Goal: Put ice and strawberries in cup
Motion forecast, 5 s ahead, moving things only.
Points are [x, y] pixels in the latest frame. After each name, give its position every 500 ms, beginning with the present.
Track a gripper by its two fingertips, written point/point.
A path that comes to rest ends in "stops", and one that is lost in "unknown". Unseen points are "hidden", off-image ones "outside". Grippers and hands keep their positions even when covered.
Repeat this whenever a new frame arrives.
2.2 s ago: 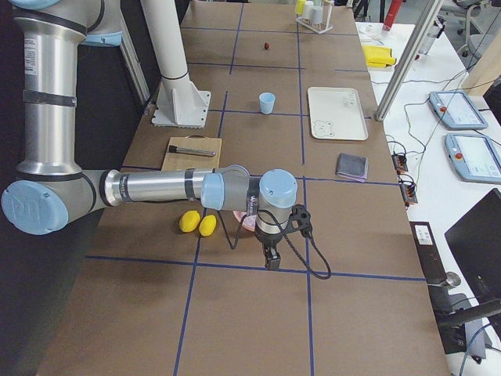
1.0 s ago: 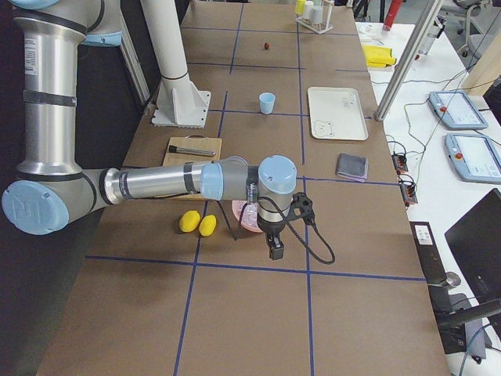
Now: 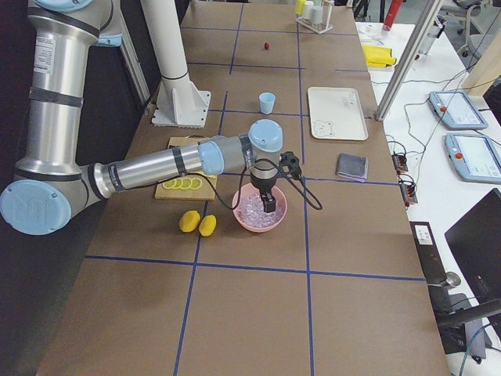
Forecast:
clear ice cube: [258, 213] [258, 213] [258, 213] [258, 213] [258, 213] [258, 212] [258, 210] [258, 205] [268, 173] [278, 142] [279, 122]
left gripper: [268, 212]/[272, 210] [260, 215]/[264, 213] [252, 219]/[257, 217] [252, 218]/[257, 216] [254, 217]/[259, 214] [255, 215]/[260, 212] [256, 212]/[260, 209] [257, 206]/[261, 204] [267, 174]/[271, 172] [276, 143]/[280, 140] [278, 123]/[281, 121]

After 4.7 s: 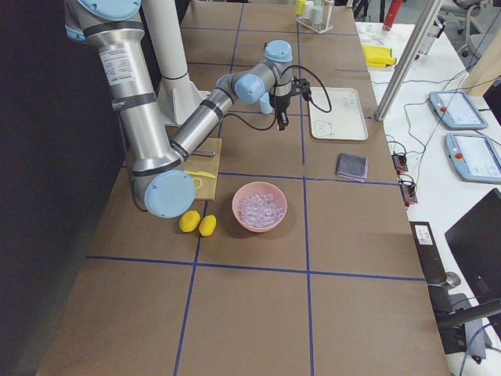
clear ice cube: [282, 129] [277, 118] [273, 107] [269, 95] hidden hidden hidden hidden hidden hidden hidden
left gripper: [280, 130]/[284, 128] [276, 119]/[279, 117] [272, 107]/[274, 106] [268, 96]/[269, 94] [273, 99]/[274, 98] [278, 103]/[279, 101] [282, 113]/[284, 110] [283, 145]/[286, 142] [284, 176]/[289, 173] [282, 196]/[288, 193] [279, 210]/[285, 207]

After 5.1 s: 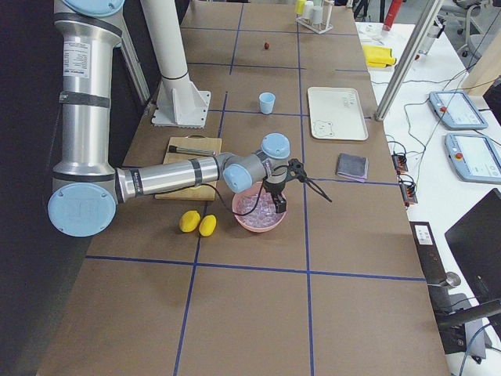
clear ice cube: [268, 208] [268, 208] [268, 208] [268, 208] [268, 205] [272, 190] [287, 156] [285, 118] [276, 93] [269, 83] [267, 88]
left gripper: [279, 213]/[284, 211] [275, 213]/[281, 211] [271, 213]/[277, 211] [268, 211]/[274, 208] [266, 206]/[271, 204] [269, 191]/[275, 189] [284, 158]/[289, 155] [283, 119]/[286, 116] [275, 94]/[277, 93] [268, 84]/[270, 83] [267, 88]/[268, 87]

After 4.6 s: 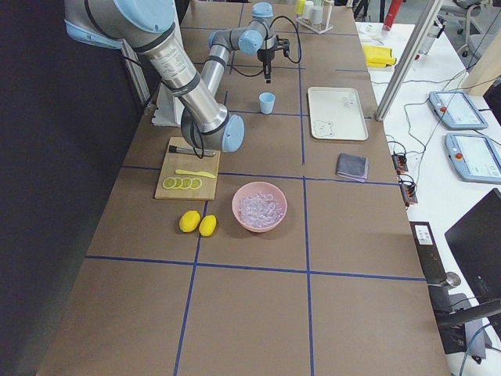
clear ice cube: [268, 82] [267, 88] [266, 94] hidden hidden hidden hidden hidden hidden hidden hidden
left gripper: [268, 83]/[269, 81] [266, 89]/[268, 87] [265, 95]/[267, 93] [264, 99]/[266, 97] [264, 98]/[266, 96] [264, 94]/[266, 92] [270, 96]/[272, 94] [278, 118]/[281, 115] [286, 141]/[291, 138] [282, 167]/[287, 164] [277, 192]/[282, 189]

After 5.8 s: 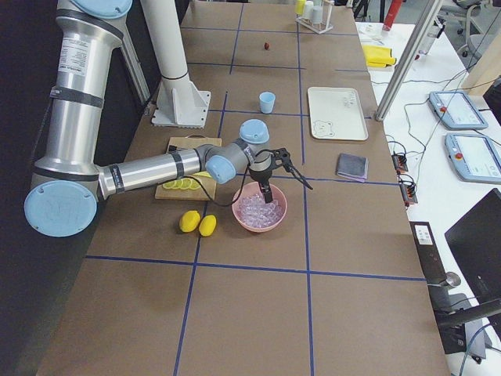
clear ice cube: [256, 204] [256, 204] [256, 204] [256, 204] [256, 203] [258, 192] [260, 170] [263, 135] [266, 99] [267, 88] [267, 89]
left gripper: [267, 203]/[272, 201] [261, 211]/[266, 208] [258, 209]/[263, 207] [256, 207]/[261, 205] [254, 203]/[259, 201] [256, 193]/[260, 191] [258, 171]/[263, 168] [261, 135]/[265, 133] [264, 100]/[267, 99] [265, 89]/[268, 88] [265, 90]/[268, 88]

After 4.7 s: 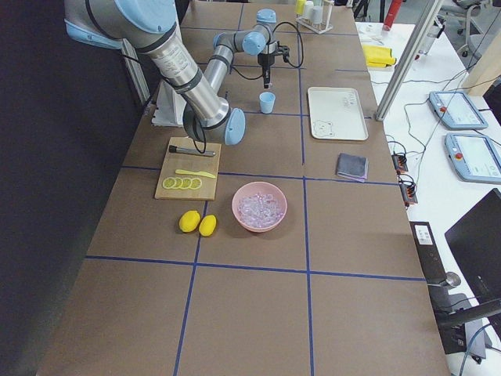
left gripper: [265, 89]/[268, 87] [265, 91]/[268, 89] [266, 93]/[269, 92] [280, 105]/[283, 103] [293, 117]/[297, 114] [292, 155]/[296, 152] [280, 212]/[284, 210] [269, 254]/[274, 252] [259, 270]/[264, 268] [254, 279]/[258, 276] [254, 278]/[258, 276]

